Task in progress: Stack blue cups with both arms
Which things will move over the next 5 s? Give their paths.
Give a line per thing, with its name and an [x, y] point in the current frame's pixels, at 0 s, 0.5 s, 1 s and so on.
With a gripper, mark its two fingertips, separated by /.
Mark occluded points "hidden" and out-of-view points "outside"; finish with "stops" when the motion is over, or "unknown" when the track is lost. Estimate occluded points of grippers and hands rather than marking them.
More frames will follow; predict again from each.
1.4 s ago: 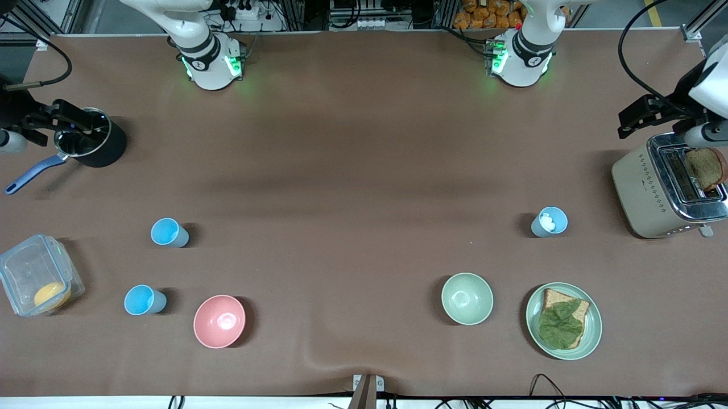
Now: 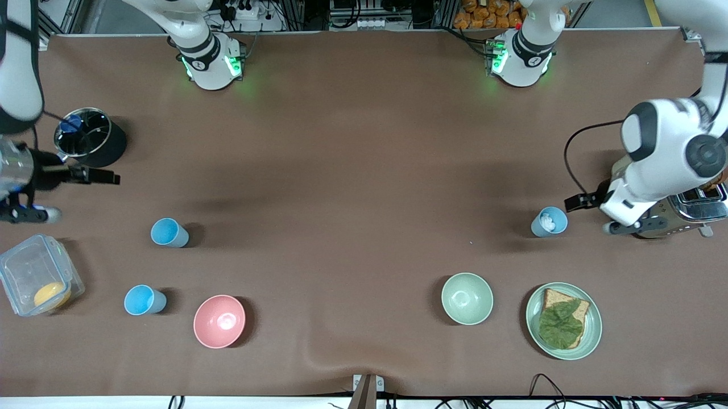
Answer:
blue cup with white contents: [549, 222] [549, 222] [547, 223] [512, 220] [412, 183] [393, 184] [378, 185] stops
robot's left gripper: [567, 210]/[600, 206] [553, 218]/[581, 215] [557, 221]/[566, 220] [524, 222]/[525, 222] [425, 182]/[426, 182] [388, 174]/[389, 174] [382, 184]/[390, 182] [389, 189]/[420, 179] [479, 208]/[518, 198] [555, 191]/[599, 186] [609, 159]/[658, 159]
robot's right gripper: [83, 180]/[119, 181] [127, 217]/[157, 219] [134, 221]/[164, 221] [139, 222]/[169, 220] [144, 226]/[174, 223] [143, 229]/[173, 227] [145, 231]/[175, 229] [145, 232]/[174, 230] [146, 232]/[174, 230] [151, 233]/[166, 231] [158, 232]/[159, 232]

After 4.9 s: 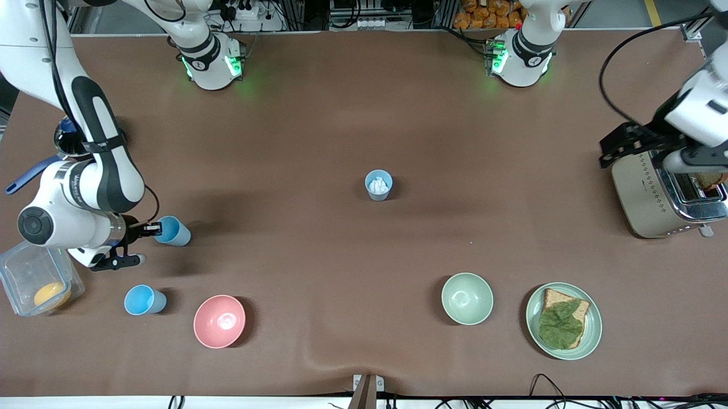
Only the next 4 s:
empty blue cup: [172, 231] [184, 227] [271, 210] [361, 171] [376, 170] [380, 175] stops
robot's left gripper: [603, 164]/[652, 164] [598, 148]/[647, 147] [602, 147]/[651, 145] [609, 149]/[659, 146] [616, 149]/[665, 146] [614, 151]/[663, 148] stops
robot's right gripper: [158, 232]/[158, 232] [170, 228]/[170, 228] [256, 211]/[257, 211] [352, 166]/[353, 166] [368, 168]/[368, 168] [368, 168]/[369, 168] [354, 168]/[371, 172] [246, 187]/[282, 190] [136, 194]/[173, 194]

